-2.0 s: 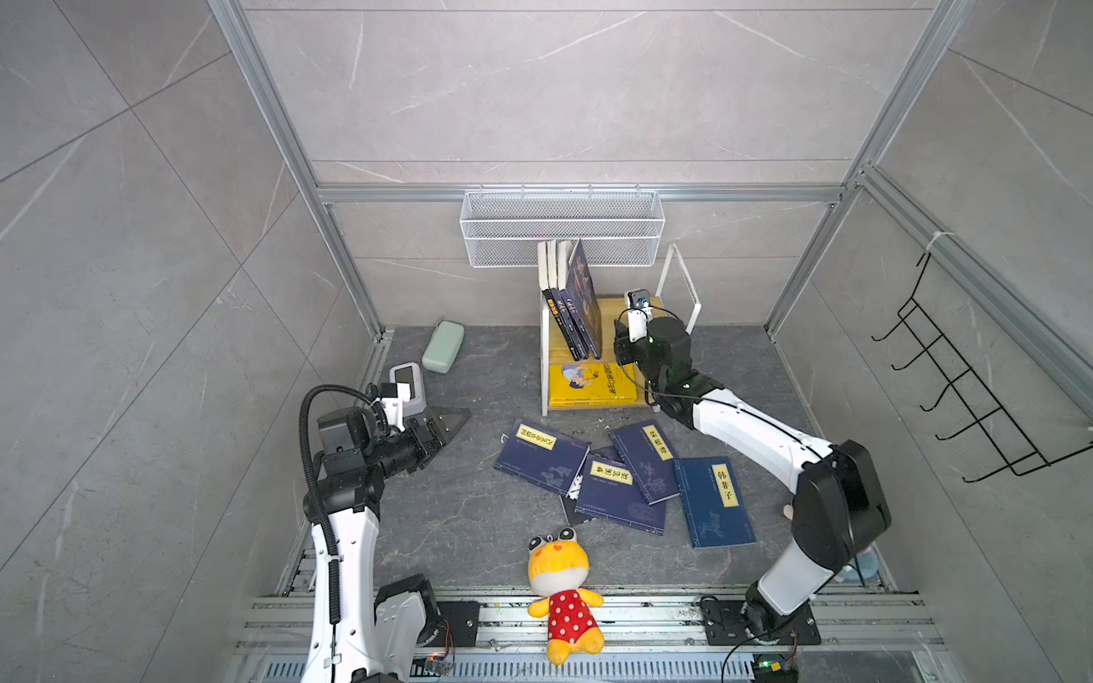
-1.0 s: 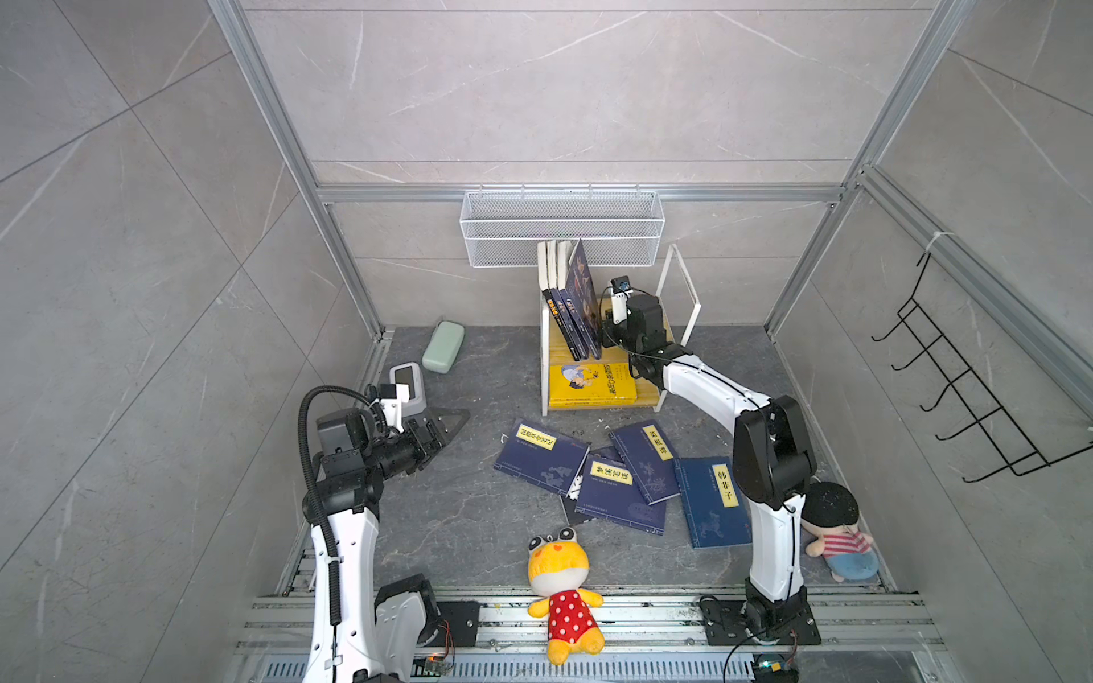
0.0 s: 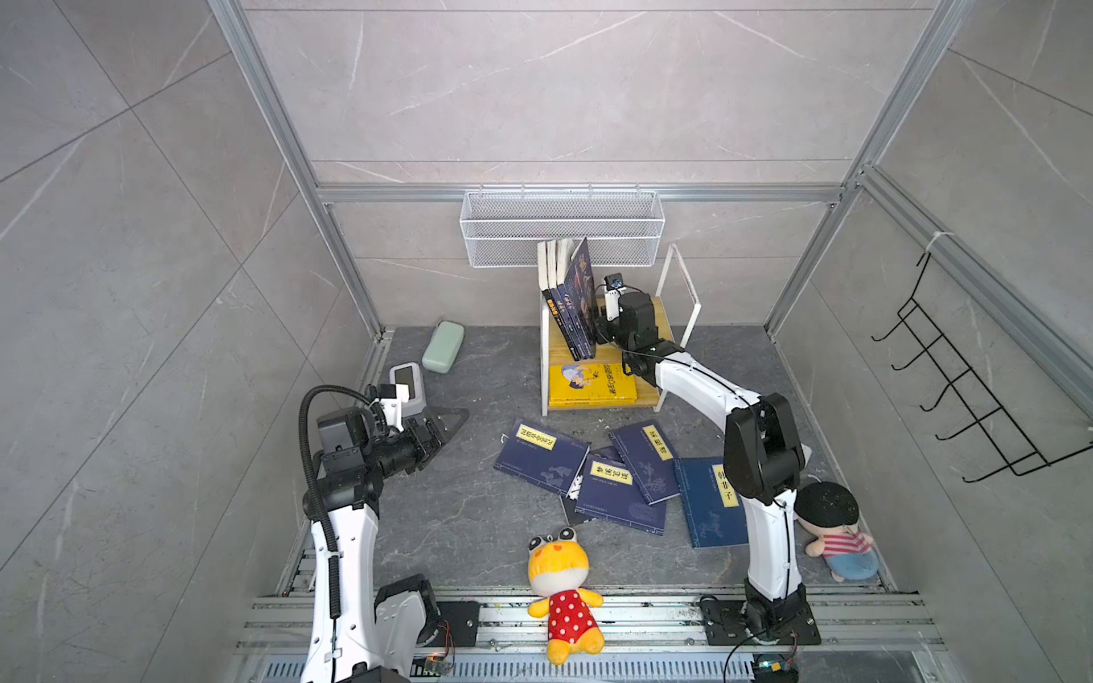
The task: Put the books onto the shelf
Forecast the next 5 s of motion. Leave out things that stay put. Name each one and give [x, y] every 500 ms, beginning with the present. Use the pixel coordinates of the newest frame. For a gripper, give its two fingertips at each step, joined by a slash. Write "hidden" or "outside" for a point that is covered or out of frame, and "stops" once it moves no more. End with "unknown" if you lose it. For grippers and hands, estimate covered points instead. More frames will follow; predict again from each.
robot's left gripper: [448, 434]/[467, 413] [448, 433]/[470, 413] [446, 434]/[469, 413] [440, 441]/[466, 422] [429, 443]/[465, 434] stops
robot's right gripper: [601, 309]/[604, 308] [622, 321]/[635, 317] [614, 415]/[647, 400] [630, 468]/[661, 449] [621, 468]/[646, 450] [637, 462]/[642, 457] [641, 450]/[643, 448] [634, 461]/[668, 444] [626, 446]/[665, 443] [628, 435]/[655, 436] [635, 429]/[637, 429]

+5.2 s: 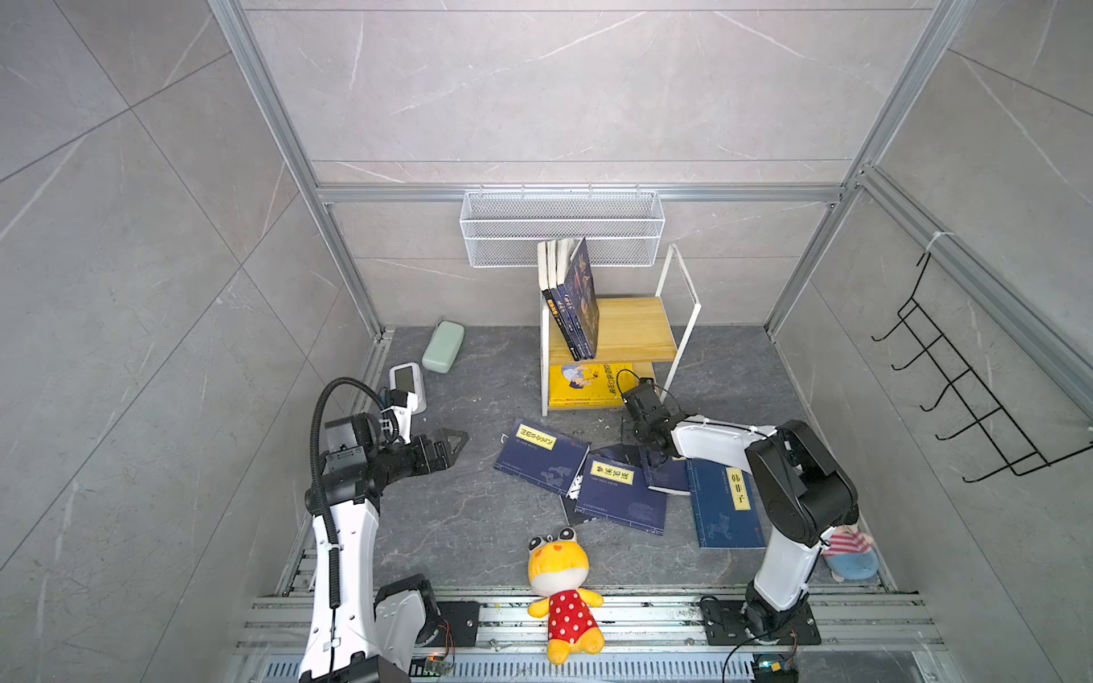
navy book with yellow label: [666, 456] [663, 466] [633, 470] [592, 467] [542, 467] [533, 456] [531, 446] [517, 444] stops
robot's left gripper: [431, 443]/[466, 436] [431, 443]/[466, 436] [454, 429]/[473, 416] [470, 433]/[473, 404] [485, 442]/[488, 410] [486, 442]/[489, 410] [484, 442]/[491, 413] [497, 444]/[500, 433] [489, 436]/[490, 433] [484, 434]/[485, 431] [471, 433]/[480, 426]
robot's right gripper: [635, 428]/[638, 428] [636, 425]/[640, 424] [603, 424]/[606, 422] [549, 436]/[552, 433] [503, 450]/[505, 446] [507, 437]/[509, 432] [506, 439]/[508, 435] [475, 469]/[476, 465] [491, 490]/[497, 464] [509, 470]/[518, 448] [516, 445]/[517, 442]

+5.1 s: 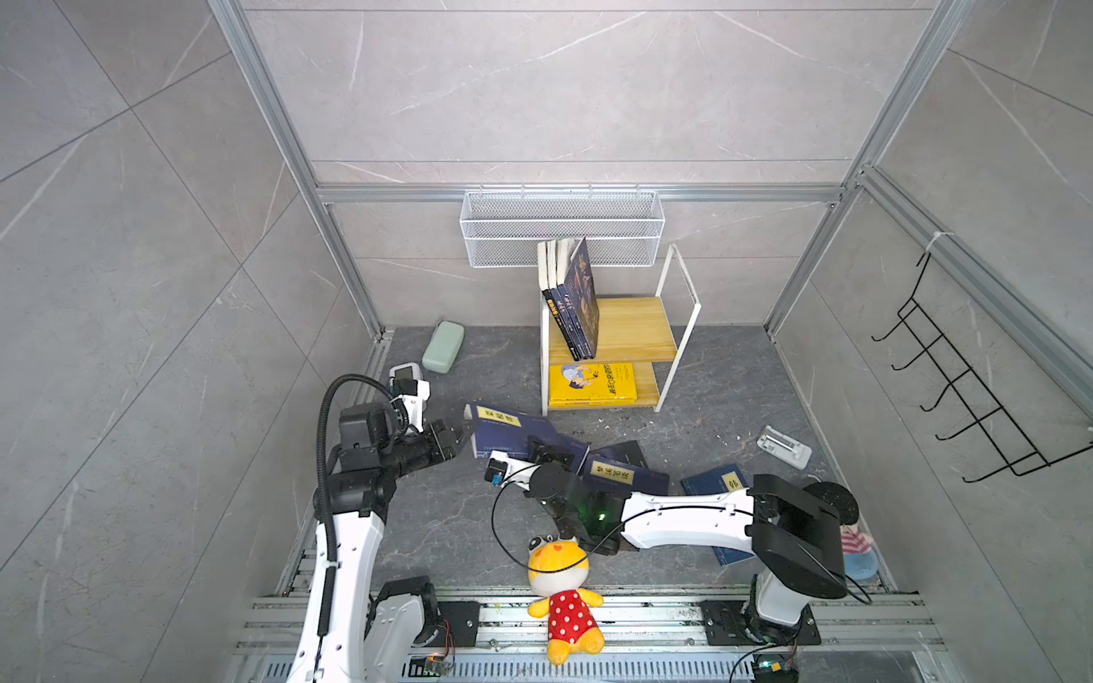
navy book with yellow label: [516, 437] [568, 415] [596, 404] [601, 403] [595, 393] [593, 395] [591, 392] [591, 387] stops
robot's left gripper: [461, 429]/[475, 424] [424, 450]/[468, 451] [432, 451]/[476, 462] [441, 457]/[483, 474] stops
robot's right gripper: [529, 441]/[531, 437] [585, 418]/[587, 414] [610, 406]/[611, 403] [612, 405]/[613, 401] [604, 380]/[604, 377] [601, 407]/[600, 390] [594, 411]/[594, 396] [596, 397]/[596, 390] [599, 412]/[598, 393] [598, 406]/[600, 386] [597, 403]/[599, 386]

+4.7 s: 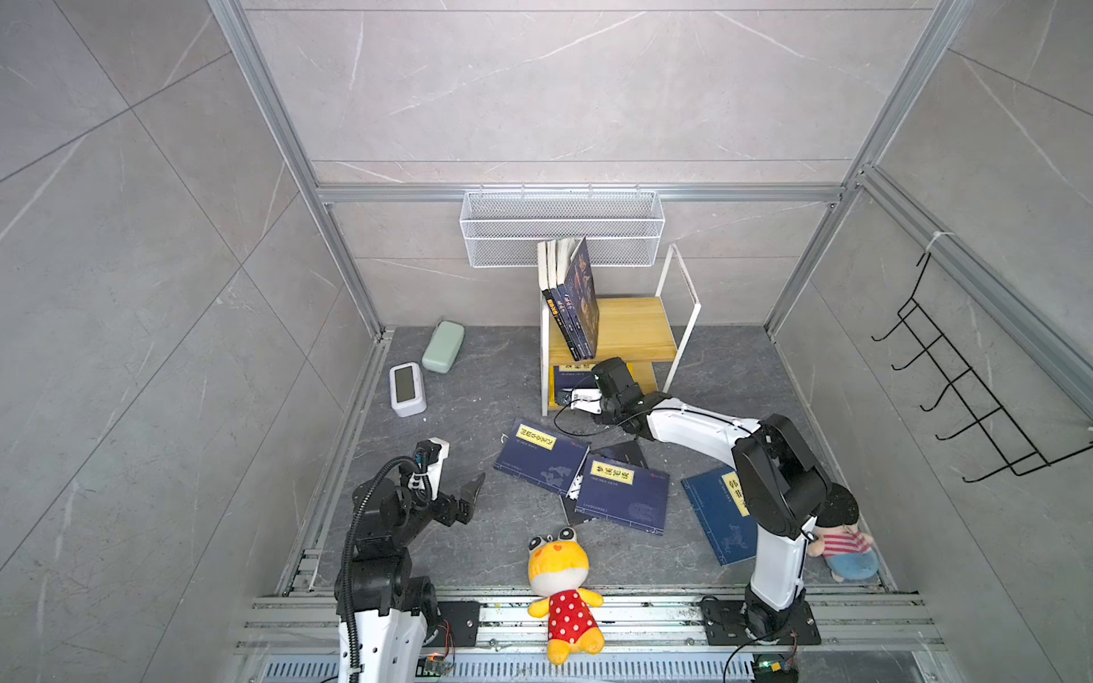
navy book with yellow label: [541, 456] [541, 456] [541, 456] [541, 456] [541, 456] [541, 456] [541, 456] [539, 450] [538, 434] [527, 424] [514, 430]
robot's left gripper: [441, 457]/[483, 475] [442, 457]/[484, 476] [443, 457]/[484, 476] [443, 458]/[484, 475] [439, 458]/[481, 471] [439, 458]/[481, 471] [439, 458]/[481, 470] [439, 456]/[481, 469] [438, 449]/[479, 458] [466, 452]/[493, 450] [476, 455]/[494, 445]
robot's right gripper: [598, 402]/[599, 383] [597, 399]/[599, 383] [597, 396]/[599, 380] [596, 398]/[601, 378] [548, 470]/[555, 434] [538, 499]/[542, 459] [542, 492]/[544, 459] [542, 469]/[542, 467] [547, 454]/[547, 451] [539, 450]/[540, 447] [527, 457]/[528, 455]

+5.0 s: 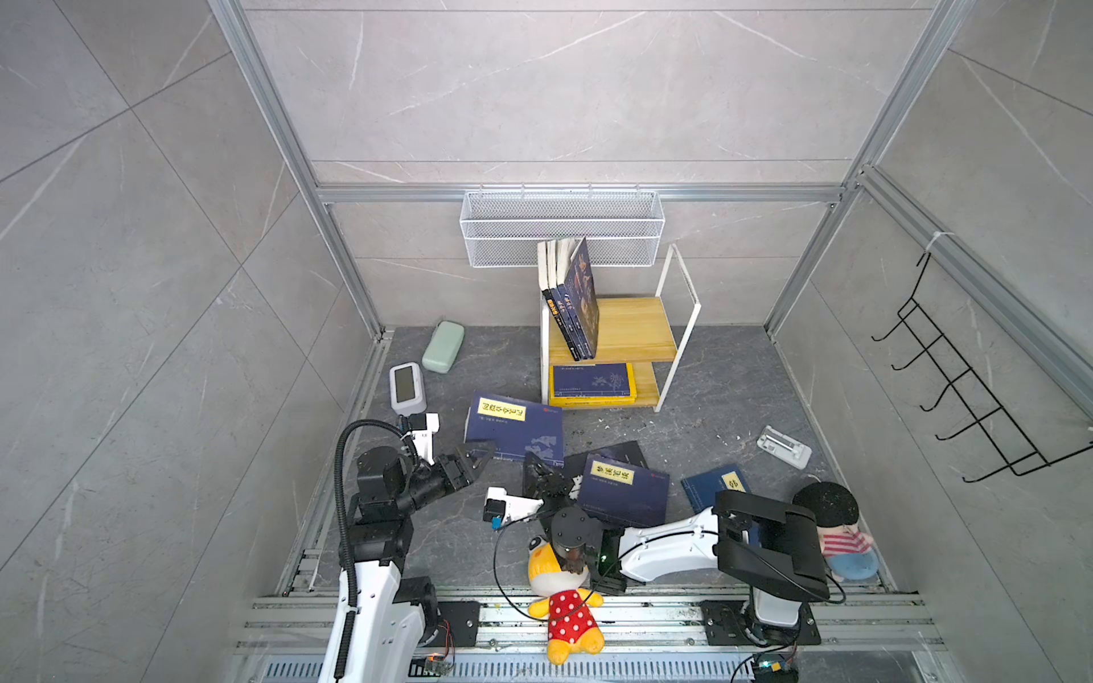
navy book with yellow label: [514, 430] [506, 441] [516, 441] [526, 442] [554, 439] [598, 425] [602, 402] [601, 387] [594, 387] stops
robot's left gripper: [476, 455]/[494, 445] [479, 445]/[481, 444] [480, 444]/[482, 443] [476, 447]/[484, 443] [465, 449]/[489, 451] [458, 452]/[491, 462] [446, 454]/[486, 468] stops
robot's right gripper: [527, 457]/[528, 455] [519, 469]/[519, 467] [506, 452]/[509, 444] [511, 441]/[512, 439] [559, 445]/[559, 443] [601, 429]/[602, 426] [613, 405]/[614, 403] [605, 391]/[605, 388] [596, 383]/[596, 380] [599, 413]/[596, 389] [603, 397]/[602, 394]

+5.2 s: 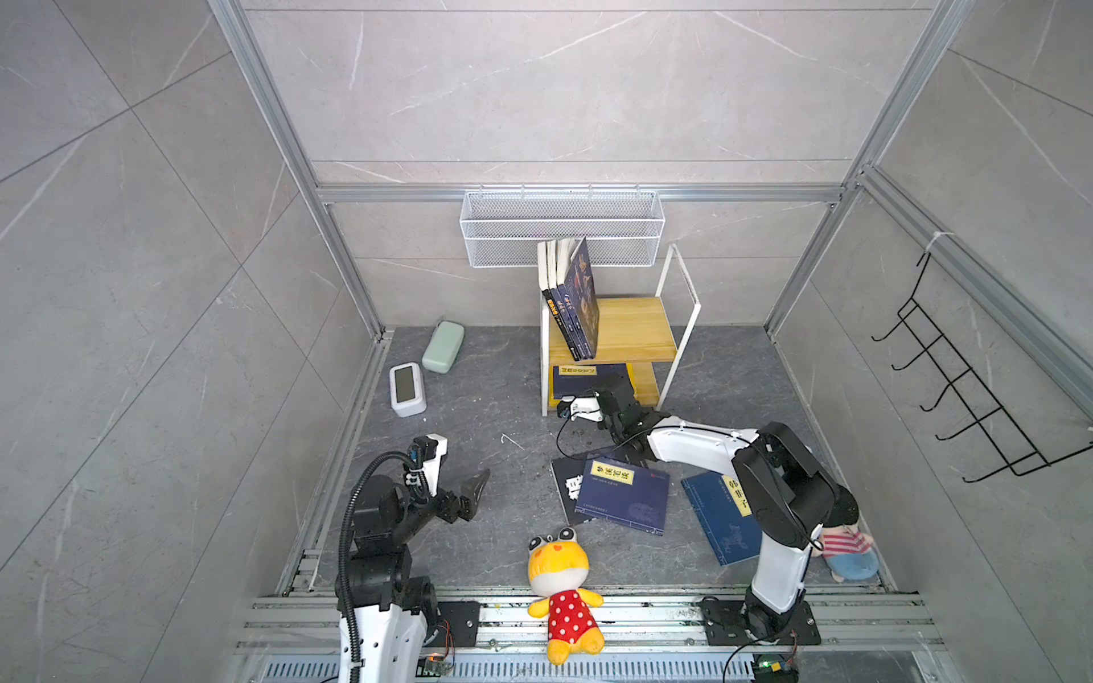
robot's right gripper: [603, 390]/[602, 387] [601, 383]/[601, 380] [603, 380]/[603, 376] [602, 381]/[601, 378] [600, 385]/[599, 379] [608, 404]/[604, 373] [614, 405]/[613, 375] [615, 399]/[615, 373] [614, 395]/[614, 372] [604, 401]/[605, 377] [581, 401]/[585, 379]

